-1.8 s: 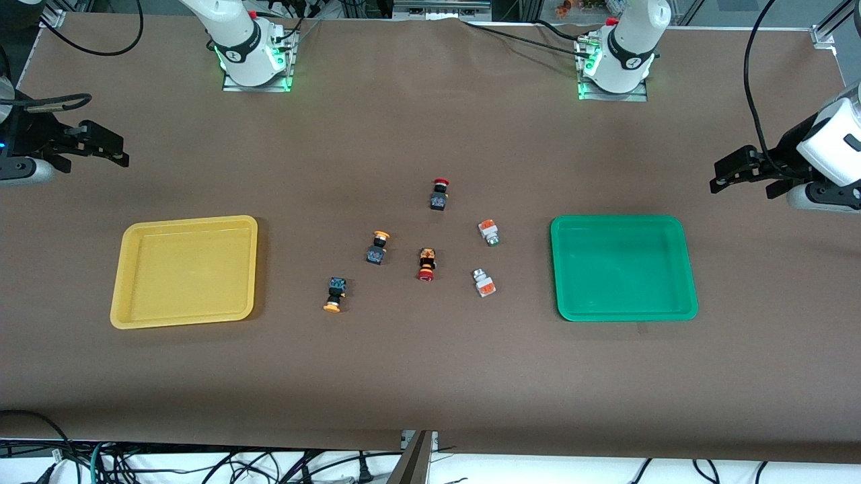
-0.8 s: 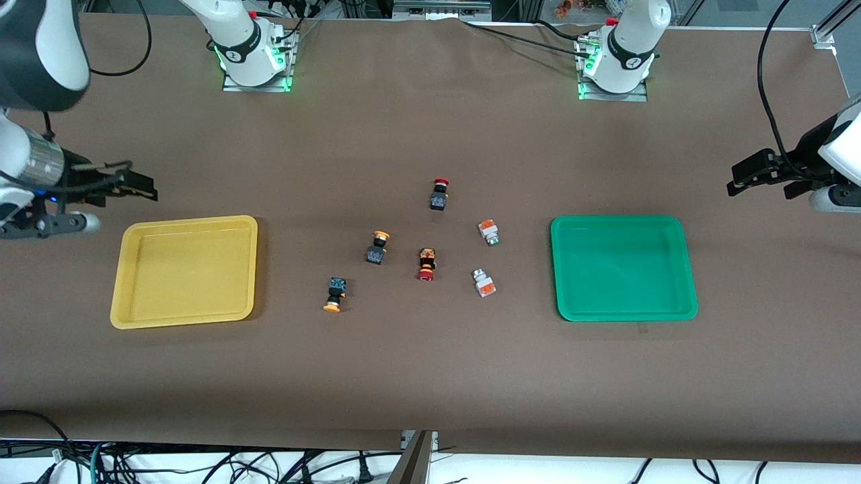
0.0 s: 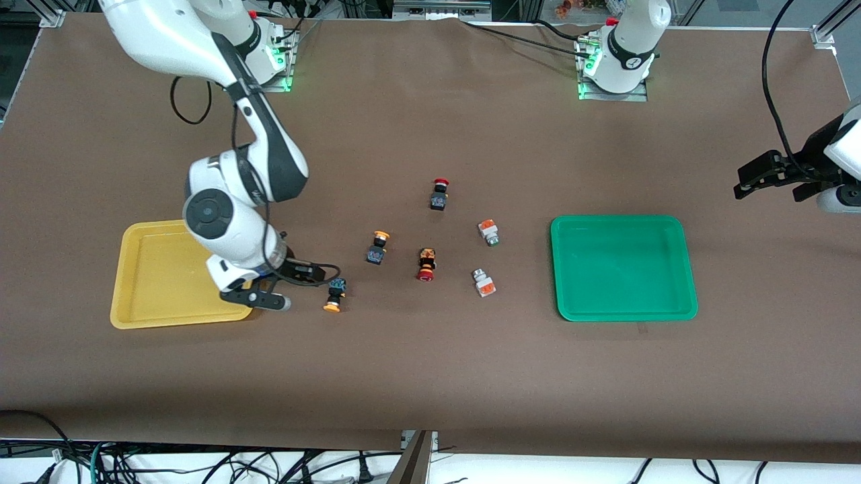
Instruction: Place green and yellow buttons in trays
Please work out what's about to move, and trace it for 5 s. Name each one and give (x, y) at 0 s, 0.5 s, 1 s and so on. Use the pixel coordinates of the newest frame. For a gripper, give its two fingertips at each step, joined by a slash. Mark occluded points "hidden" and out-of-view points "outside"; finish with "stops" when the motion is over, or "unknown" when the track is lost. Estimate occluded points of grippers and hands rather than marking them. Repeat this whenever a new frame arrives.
yellow-capped black button: (335, 294) (335, 294) (335, 294) (283, 295) (194, 281) (164, 273) (167, 273) (167, 273) (167, 273) (167, 273) hidden
yellow-capped black button: (378, 247) (378, 247) (378, 247) (378, 247) (378, 247) (378, 247) (378, 247) (378, 247) (378, 247) (358, 251) (238, 259)
white and orange button with green cap: (488, 233) (488, 233) (488, 233) (488, 233) (488, 233) hidden hidden hidden hidden hidden (640, 266)
robot's left gripper: (737, 193)/(792, 195) (731, 195)/(785, 195) (714, 195)/(767, 194) (649, 201)/(696, 193) (533, 226)/(569, 210) (480, 225)/(511, 208) (473, 235)/(502, 218) (479, 232)/(494, 223) (494, 241)/(506, 234) (516, 246)/(531, 241) (622, 260)/(638, 259)
robot's right gripper: (276, 277)/(314, 283) (311, 288)/(345, 295) (324, 292)/(345, 296) (290, 294)/(307, 295) (169, 288)/(189, 285) (148, 274)/(171, 270) (226, 274)/(263, 273) (337, 261)/(371, 269) (354, 256)/(385, 265) (359, 258)/(374, 262) (227, 270)/(244, 270)

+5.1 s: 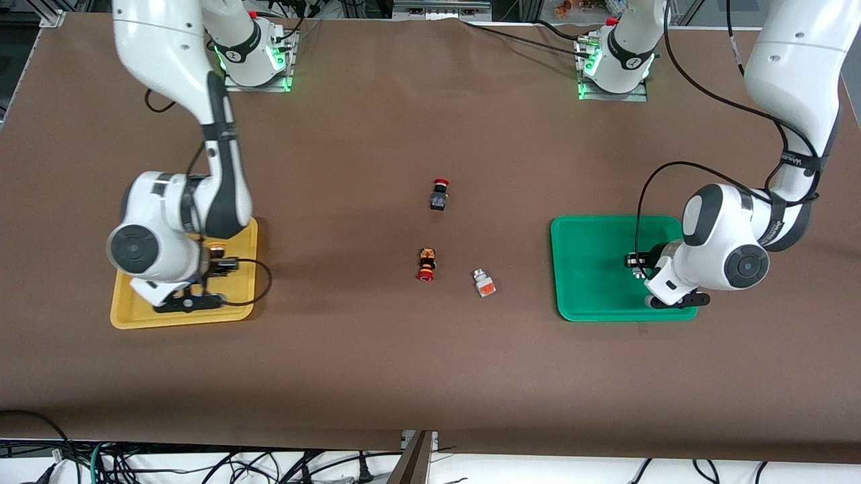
white and orange button with green cap: (483, 282) (483, 282) (483, 282) (483, 282) hidden hidden (483, 282) (484, 282) (524, 281) (579, 280) (589, 271)
robot's left gripper: (627, 259)/(642, 257) (619, 262)/(635, 262) (609, 262)/(645, 259) (536, 261)/(572, 251) (476, 276)/(506, 261) (465, 288)/(494, 272) (474, 290)/(493, 279) (477, 289)/(491, 284) (480, 289)/(495, 284) (561, 287)/(578, 285) (579, 272)/(595, 271)
robot's right gripper: (209, 270)/(226, 269) (184, 273)/(215, 270) (198, 274)/(239, 272) (162, 256)/(208, 253) (88, 184)/(141, 178) (48, 150)/(103, 147) (73, 155)/(127, 150) (72, 158)/(126, 153) (69, 161)/(123, 156) stops

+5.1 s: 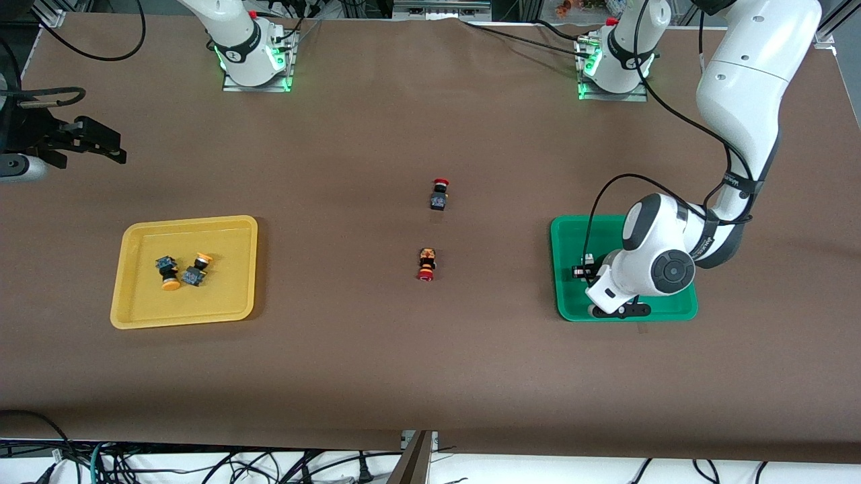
robot's left gripper: (578, 271)/(594, 271) (580, 271)/(595, 271) (584, 272)/(599, 271) (585, 275)/(601, 275) (581, 281)/(616, 281) (600, 282)/(641, 282) (647, 234)/(700, 234) (655, 195)/(709, 196) (700, 183)/(753, 183) (701, 181)/(752, 180) (709, 182)/(760, 180)

